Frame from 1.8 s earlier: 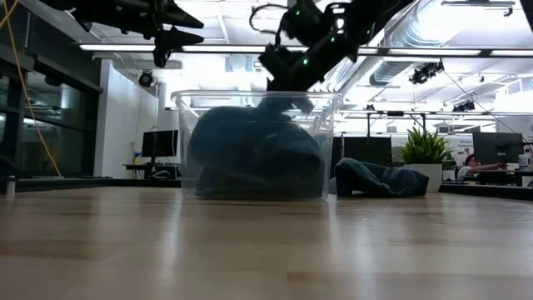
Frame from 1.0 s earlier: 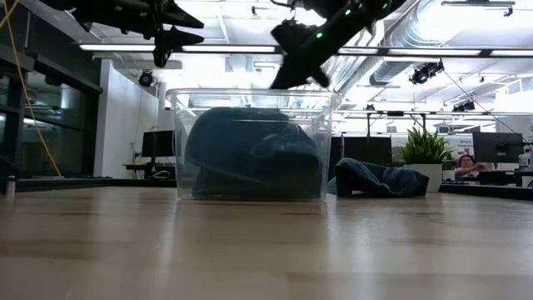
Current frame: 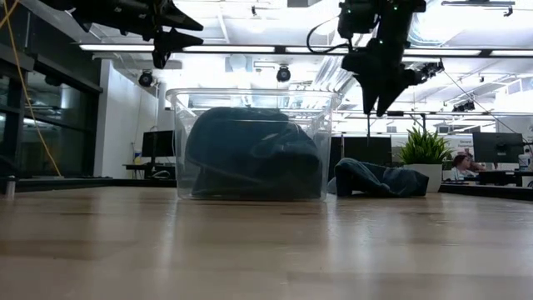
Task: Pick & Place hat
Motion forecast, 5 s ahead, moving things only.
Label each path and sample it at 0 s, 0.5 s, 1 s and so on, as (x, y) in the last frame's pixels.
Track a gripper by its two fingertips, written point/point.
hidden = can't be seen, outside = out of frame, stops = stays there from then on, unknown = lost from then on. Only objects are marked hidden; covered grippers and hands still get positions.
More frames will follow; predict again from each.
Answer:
blue denim cap: (379, 179) (379, 179) (379, 179) (379, 179) (377, 179) (379, 179) (383, 150) (355, 82) (326, 13) hidden hidden
robot's left gripper: (204, 41)/(204, 29) (204, 41)/(204, 29) (204, 42)/(204, 29) (203, 46)/(203, 33) (203, 45)/(203, 33) (203, 45)/(203, 32) (202, 42)/(202, 29) (203, 42)/(202, 29) (207, 25)/(206, 12) outside outside
robot's right gripper: (366, 115)/(378, 117) (381, 122)/(390, 125) (397, 161)/(411, 161) (391, 174)/(408, 176) (399, 186)/(413, 189) (412, 188)/(412, 189) (415, 151)/(415, 151) (412, 91)/(413, 91) (366, 2)/(366, 3) outside outside

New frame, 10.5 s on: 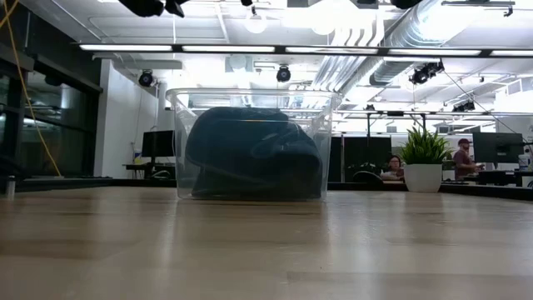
blue denim cap: hidden hidden hidden hidden hidden (254, 7) (256, 27) (257, 47) (255, 64) (250, 78) (246, 92)
robot's left gripper: outside outside outside outside outside (252, 20)/(252, 20) (245, 48)/(245, 48) (239, 54)/(239, 53) (227, 60)/(227, 59) (229, 94)/(237, 85) (220, 98)/(236, 79)

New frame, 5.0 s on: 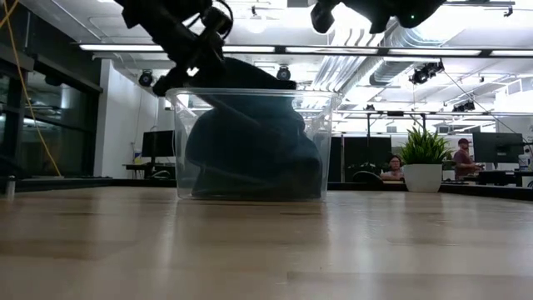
clear plastic bin: (253, 144) (253, 144) (253, 144) (253, 144) (253, 144) (253, 144) (270, 143) (275, 142) stops
blue denim cap: (253, 154) (253, 154) (253, 154) (253, 154) (253, 154) (257, 160) (275, 162) (280, 162) stops
blue denim cap: (246, 92) (245, 94) (244, 95) (243, 96) (244, 101) (253, 126) (267, 130) stops
robot's left gripper: (220, 98)/(236, 79) (210, 93)/(223, 76) (209, 89)/(219, 74) (198, 71)/(206, 61) (182, 59)/(191, 51) (182, 59)/(191, 50) (182, 59)/(191, 51) (182, 59)/(191, 51) (182, 59)/(191, 51) (185, 57)/(192, 46) (172, 53)/(179, 42)
robot's right gripper: outside outside (267, 10)/(267, 10) (224, 45)/(224, 45) (219, 62)/(219, 62) (226, 105)/(226, 105) (227, 126)/(227, 126) (230, 90)/(230, 90) (236, 59)/(236, 59) (255, 45)/(255, 45) (287, 51)/(287, 51)

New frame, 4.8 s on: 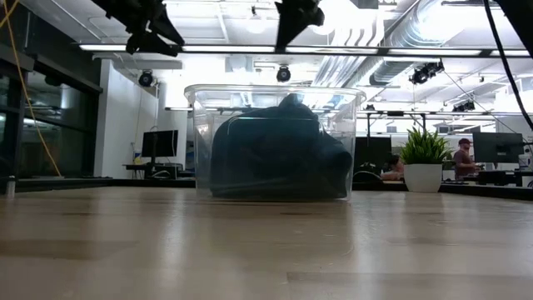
robot's left gripper: (179, 55)/(186, 44) (160, 53)/(165, 40) (157, 65)/(162, 48) (171, 70)/(172, 50) (174, 65)/(173, 43) (166, 77)/(166, 55) (157, 83)/(157, 61) (149, 93)/(150, 71) (149, 97)/(148, 76) (149, 98)/(148, 80) (148, 77)/(138, 64)
robot's right gripper: (279, 49)/(279, 49) (286, 48)/(286, 48) (303, 48)/(303, 48) (339, 57)/(339, 57) (349, 72)/(349, 72) (361, 63)/(361, 63) (385, 63)/(385, 63) (390, 69)/(390, 69) (389, 89)/(389, 89) (390, 100)/(390, 100) (390, 81)/(390, 81)

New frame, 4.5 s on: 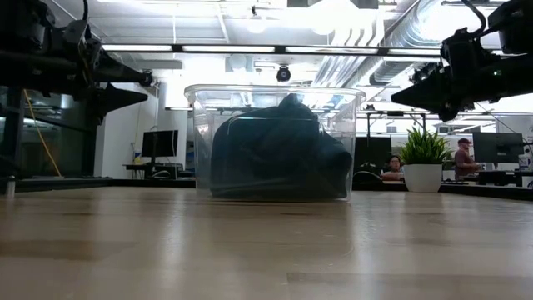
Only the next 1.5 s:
robot's left gripper: (149, 98)/(148, 80) (148, 77)/(138, 64) (150, 89)/(144, 81) (149, 90)/(144, 83)
robot's right gripper: (390, 100)/(390, 100) (390, 81)/(390, 81) (390, 86)/(390, 86) (390, 86)/(390, 86)

